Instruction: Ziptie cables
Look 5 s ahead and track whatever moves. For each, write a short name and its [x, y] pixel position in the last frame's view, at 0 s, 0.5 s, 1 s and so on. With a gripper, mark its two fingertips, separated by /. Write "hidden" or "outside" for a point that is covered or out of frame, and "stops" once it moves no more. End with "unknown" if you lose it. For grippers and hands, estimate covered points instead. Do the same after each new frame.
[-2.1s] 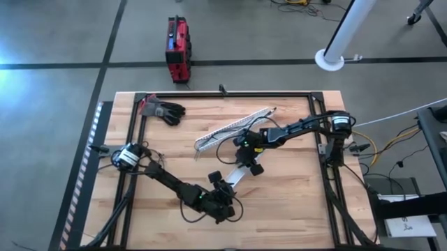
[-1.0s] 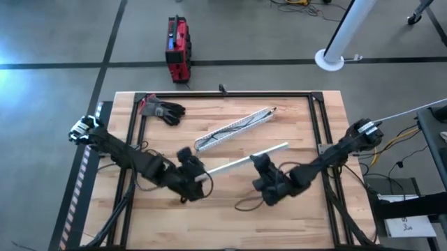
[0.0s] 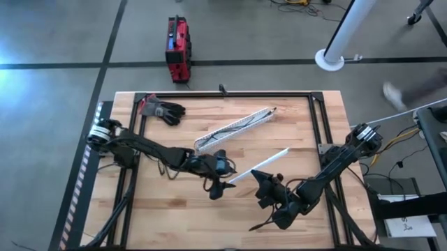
white duct cover strip: [249, 172] [248, 172] [247, 173] [242, 162] [235, 162] [230, 164] [233, 165] [236, 166] [246, 167] [260, 169] [264, 174]
left gripper: [235, 172]/[235, 185] [242, 173]/[242, 187] [239, 176]/[242, 183] [230, 164]/[232, 169] [227, 156]/[226, 165] [226, 152]/[224, 164] [229, 154]/[226, 166] [233, 157]/[229, 167] [225, 167]/[224, 175] [213, 179]/[217, 184] [211, 182]/[214, 187]
right gripper: [251, 170]/[254, 174] [249, 171]/[252, 175] [249, 172]/[252, 176] [246, 173]/[248, 178] [244, 168]/[244, 178] [242, 162]/[241, 176] [241, 161]/[240, 175] [240, 161]/[239, 174] [247, 161]/[246, 174] [258, 163]/[257, 175] [257, 168]/[258, 181]

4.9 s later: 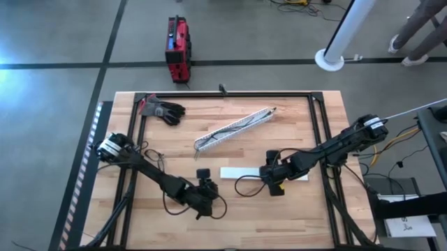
left gripper: [211, 182]/[214, 187] [212, 178]/[212, 187] [207, 168]/[208, 175] [209, 166]/[210, 172] [210, 164]/[212, 170] [216, 159]/[220, 165] [221, 156]/[224, 161] [222, 152]/[226, 157] [222, 147]/[226, 153] [226, 137]/[229, 145] [228, 130]/[230, 141]
right gripper: [261, 167]/[262, 180] [245, 167]/[246, 185] [240, 162]/[240, 178] [237, 164]/[238, 179] [235, 166]/[236, 180] stops

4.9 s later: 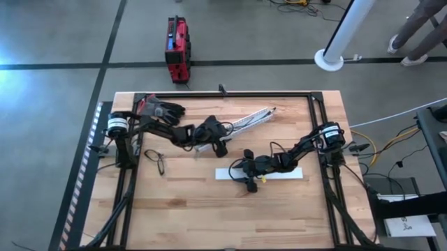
white duct cover strip: [259, 174] [261, 174] [263, 174] [260, 169] [256, 162] [255, 155] [254, 155] [256, 151] [263, 144] [266, 143] [265, 147]
white slotted wire duct with cables: [235, 130] [233, 139] [232, 149] [226, 156] [219, 163] [215, 169] stops
left gripper: [228, 128]/[231, 139] [226, 137]/[228, 148] [223, 147]/[224, 157] [218, 154]/[220, 164] [212, 161]/[215, 171] [209, 165]/[212, 175] [210, 164]/[213, 175] [214, 162]/[217, 173] [221, 158]/[225, 168] stops
right gripper: [233, 167]/[234, 180] [234, 167]/[236, 181] [236, 168]/[238, 181] [236, 164]/[237, 178] [234, 160]/[237, 173] [234, 153]/[238, 167] [233, 153]/[238, 166] [235, 150]/[239, 163] [241, 143]/[245, 156] [244, 142]/[248, 155] [244, 146]/[248, 159]

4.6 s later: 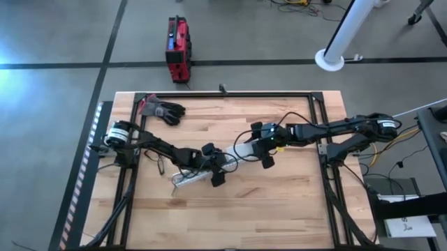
white duct cover strip: [266, 143] [265, 148] [264, 153] stops
right gripper: [244, 142]/[249, 155] [244, 147]/[248, 160] [243, 152]/[246, 165] [242, 154]/[246, 167] [242, 153]/[245, 166] [242, 152]/[245, 166] [242, 152]/[245, 165] [240, 153]/[243, 166] stops

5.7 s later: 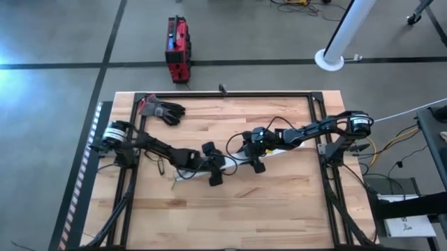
white slotted wire duct with cables: [216, 167] [215, 167] [218, 166] [221, 165] [223, 165] [226, 164] [229, 164] [233, 164] [236, 165] [239, 164] [240, 164]
left gripper: [221, 159]/[225, 170] [208, 161]/[212, 173] [205, 163]/[209, 174] [207, 164]/[211, 174] [209, 164]/[212, 174] [210, 163]/[214, 174] [212, 164]/[216, 174] [214, 164]/[217, 175] [216, 165]/[219, 175] [214, 165]/[218, 175] [211, 166]/[213, 177]

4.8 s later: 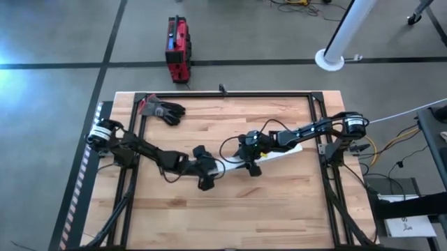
white slotted wire duct with cables: [240, 164] [240, 164] [240, 163] [247, 161] stops

